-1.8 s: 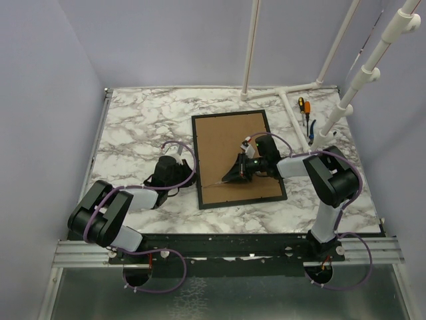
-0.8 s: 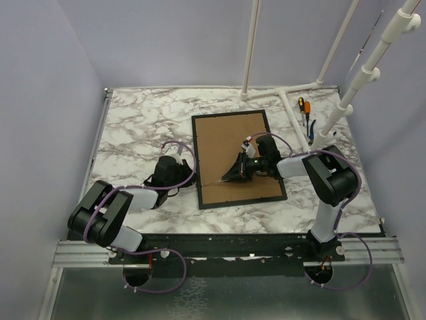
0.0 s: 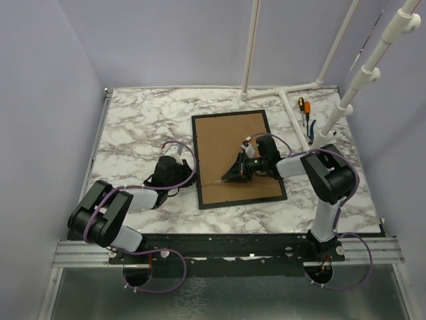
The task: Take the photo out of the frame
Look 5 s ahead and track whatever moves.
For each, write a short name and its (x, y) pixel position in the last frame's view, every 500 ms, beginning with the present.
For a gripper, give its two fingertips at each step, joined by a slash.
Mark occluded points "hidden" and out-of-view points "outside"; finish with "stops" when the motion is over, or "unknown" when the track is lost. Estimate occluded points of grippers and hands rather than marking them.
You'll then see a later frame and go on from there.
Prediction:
robot's left gripper: (197, 176)/(199, 175) (197, 176)/(199, 175) (197, 175)/(198, 175) (193, 176)/(197, 176) (189, 185)/(191, 184) (195, 188)/(195, 188) (200, 188)/(200, 188) (205, 188)/(205, 188) stops

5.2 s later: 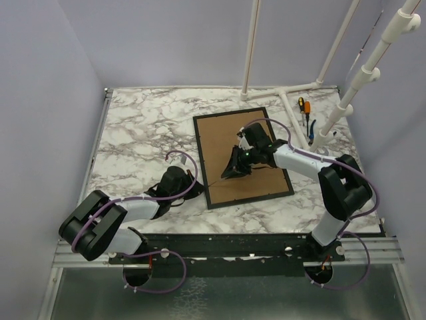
thin clear-handled screwdriver: (223, 178) (218, 177) (216, 176) (220, 172) (225, 168) (230, 165) (227, 161) (225, 158) stops
robot's left gripper: (206, 188)/(206, 188) (206, 188)/(206, 188) (206, 188)/(206, 188) (206, 188)/(206, 188) (205, 188)/(205, 188) (198, 186)/(198, 186) (194, 170)/(194, 170) (197, 165)/(198, 165) (198, 163)/(199, 163) stops
robot's right gripper: (221, 177)/(223, 178) (216, 177)/(218, 177) (213, 177)/(214, 178) (210, 179)/(212, 179) (212, 179)/(214, 179) (228, 164)/(230, 164) (227, 158)/(228, 158) (224, 153)/(225, 154) stops

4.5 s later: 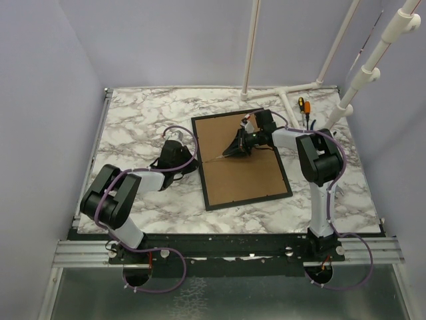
robot's right gripper: (223, 156)/(224, 156) (223, 155)/(224, 156) (222, 156)/(223, 157) (225, 155)/(226, 156) (229, 153)/(230, 154) (231, 152)/(232, 154) (228, 154)/(229, 155) (226, 154)/(227, 156) stops

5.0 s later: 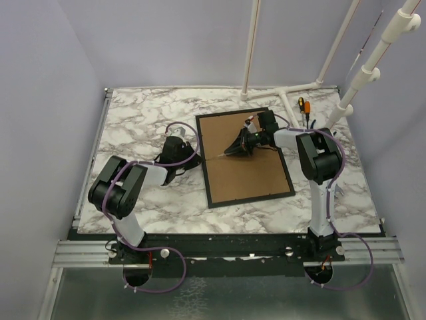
thin clear-handled screwdriver: (224, 154) (224, 153) (224, 153) (224, 152) (224, 151) (221, 149) (218, 148) (215, 148) (214, 150) (222, 156) (232, 160)
robot's left gripper: (203, 159)/(203, 159) (203, 158)/(204, 158) (204, 157)/(204, 157) (204, 157)/(204, 157) (204, 157)/(204, 157) (204, 157)/(204, 157) (204, 157)/(205, 157) (206, 158)/(206, 158) (205, 158)/(206, 158) (207, 165)/(207, 165) (204, 168)/(208, 167)
robot's right gripper: (225, 154)/(225, 155) (224, 153)/(225, 154) (224, 152)/(225, 154) (224, 152)/(225, 153) (223, 151)/(224, 152) (219, 148)/(220, 149) (215, 148)/(216, 149) (212, 149)/(214, 150) (210, 150)/(212, 150) (222, 154)/(223, 155) (234, 159)/(235, 160)

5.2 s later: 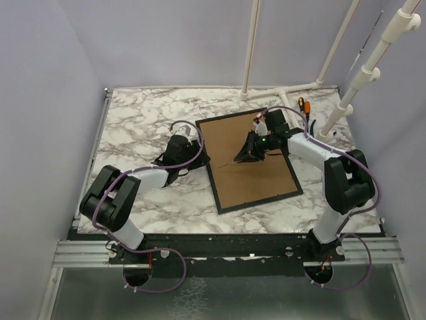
thin clear-handled screwdriver: (236, 161) (240, 161) (242, 157) (253, 148) (265, 139) (279, 134) (290, 139) (291, 147) (294, 149) (269, 140) (244, 135)
robot's left gripper: (203, 160)/(210, 158) (200, 154)/(207, 153) (204, 153)/(205, 152) (207, 161)/(208, 161) (201, 165)/(208, 164) (206, 158)/(213, 156) (205, 158)/(211, 156) (203, 156)/(208, 155) (204, 157)/(209, 156) (203, 161)/(209, 160) (195, 151)/(200, 149)
robot's right gripper: (235, 160)/(237, 161) (239, 160)/(240, 160) (241, 155)/(243, 156) (240, 152)/(241, 153) (256, 143)/(257, 143) (283, 131)/(285, 131) (292, 142)/(294, 142) (289, 149)/(291, 149) (293, 154)/(295, 154) (268, 137)/(270, 138) (242, 134)/(242, 135)

